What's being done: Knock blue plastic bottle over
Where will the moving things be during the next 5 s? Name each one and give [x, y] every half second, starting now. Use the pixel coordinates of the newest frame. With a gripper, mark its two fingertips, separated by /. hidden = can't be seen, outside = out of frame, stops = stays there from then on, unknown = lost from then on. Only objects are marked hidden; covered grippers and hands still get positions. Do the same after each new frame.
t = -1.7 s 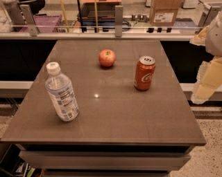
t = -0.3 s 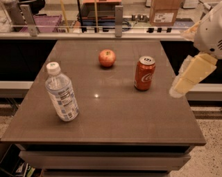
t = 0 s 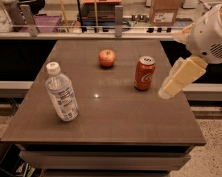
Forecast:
robot gripper: [161, 95]/[173, 37] [146, 98]/[159, 38] [133, 103]/[147, 43] [122, 108]/[139, 48] [115, 109]/[133, 51] [108, 111]/[126, 54] [98, 116]/[116, 62] [86, 122]/[105, 70] [75, 124]/[97, 70] [65, 123]/[90, 69] [56, 122]/[82, 68]

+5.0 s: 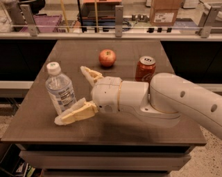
clear plastic water bottle: [62, 94] [62, 94] [62, 94] [58, 96] [56, 96] [57, 94] [68, 89] [80, 83] [83, 83] [82, 85] [81, 86]
robot gripper: [56, 122]/[82, 68] [45, 123]/[72, 69] [40, 116]/[63, 73] [40, 107]/[57, 78] [40, 102]/[54, 79] [42, 100]/[55, 78] [53, 94]/[66, 72] [66, 88]/[78, 67] [68, 89]/[80, 68] [66, 92]/[78, 72] [65, 95]/[76, 75]

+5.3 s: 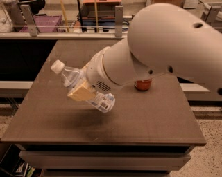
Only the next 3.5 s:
clear plastic water bottle: [84, 87] [95, 88] [103, 87] [102, 90] [93, 96] [83, 102] [77, 106] [76, 106]
robot gripper: [68, 96]/[78, 76] [80, 95]/[88, 77] [88, 94]/[96, 76] [87, 97]/[94, 80] [78, 104]/[85, 87] [67, 111]/[74, 94] [60, 116]/[68, 99] [60, 117]/[68, 99]

